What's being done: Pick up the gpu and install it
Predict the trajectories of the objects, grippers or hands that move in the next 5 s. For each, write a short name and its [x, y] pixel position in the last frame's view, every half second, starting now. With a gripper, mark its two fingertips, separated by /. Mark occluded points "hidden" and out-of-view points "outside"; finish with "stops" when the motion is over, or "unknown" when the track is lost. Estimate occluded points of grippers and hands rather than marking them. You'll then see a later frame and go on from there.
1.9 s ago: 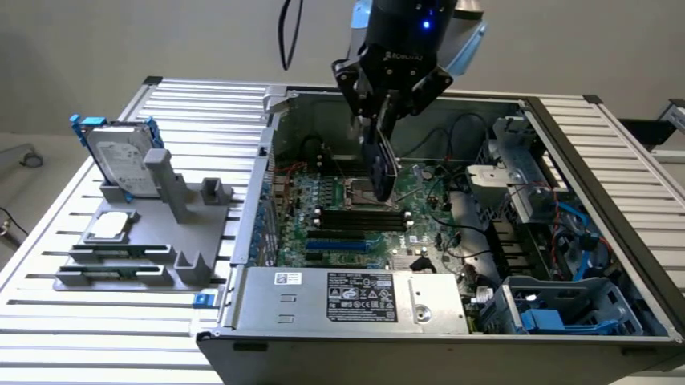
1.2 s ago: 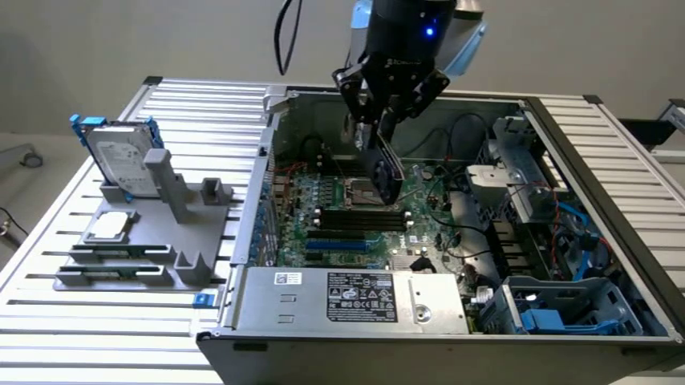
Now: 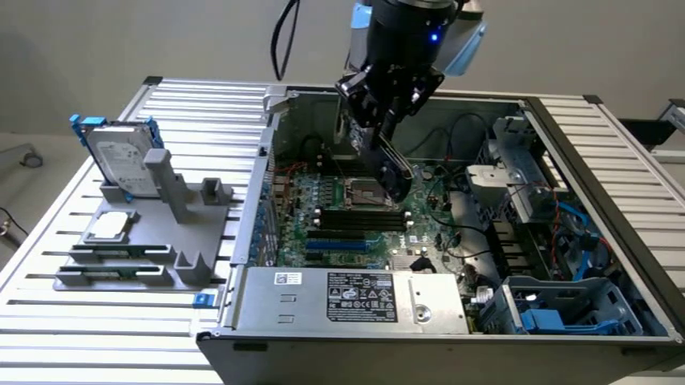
gripper: [380, 140]/[369, 143] [379, 140]/[369, 144] [378, 141]/[369, 145] [378, 141]/[369, 147] [377, 143]/[369, 149] [376, 145]/[369, 151] [375, 147]/[369, 154] [373, 150]/[369, 157] [372, 152]/[369, 160] [371, 155]/[369, 163] [371, 157]/[370, 166]

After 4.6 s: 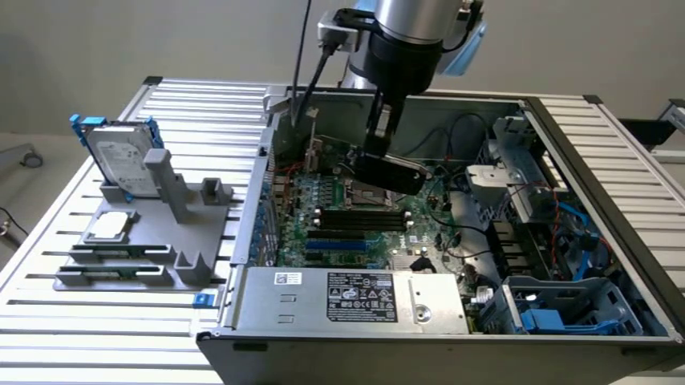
graphics card with black cooler: [369, 164] [370, 165] [370, 167] [370, 168] [370, 172] [369, 177] [368, 182] [366, 189] [361, 196] [357, 204] [348, 207]
gripper: [371, 155]/[369, 164] [370, 158]/[370, 166] [370, 159]/[370, 168] [371, 160]/[372, 169] [373, 162]/[374, 171] [372, 165]/[373, 174] [371, 172]/[372, 181] [369, 176]/[370, 186] [366, 184]/[367, 194] [358, 193]/[359, 203] [348, 195]/[349, 205]

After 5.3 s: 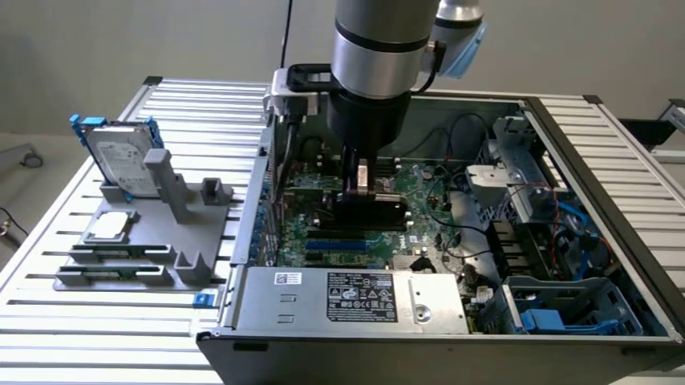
graphics card with black cooler: [348, 207] [346, 211] [344, 214] [342, 216] [340, 218] [338, 220] [336, 222] [335, 224] stops
gripper: [348, 195]/[349, 205] [347, 198]/[347, 209] [345, 201]/[346, 212] [344, 203]/[345, 213] [342, 206]/[343, 216] [341, 208]/[341, 219] [339, 211]/[340, 221] [338, 213]/[338, 223] [337, 215]/[337, 225] stops

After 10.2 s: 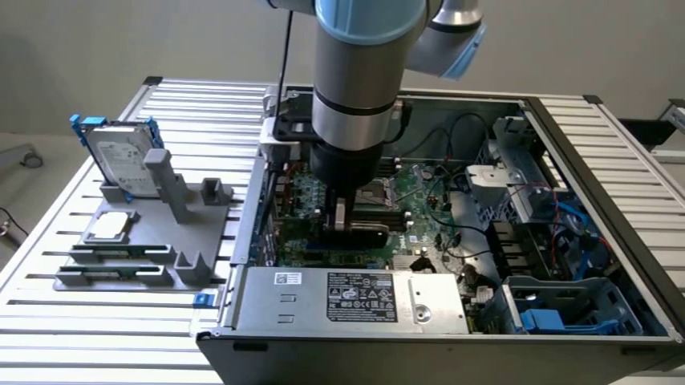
gripper: [334, 224]/[334, 234] [334, 225]/[334, 235] [334, 224]/[334, 233] [334, 223]/[333, 233] [333, 221]/[333, 233] [333, 214]/[333, 236] [333, 208]/[333, 230] [333, 207]/[333, 222] [333, 211]/[333, 215] stops

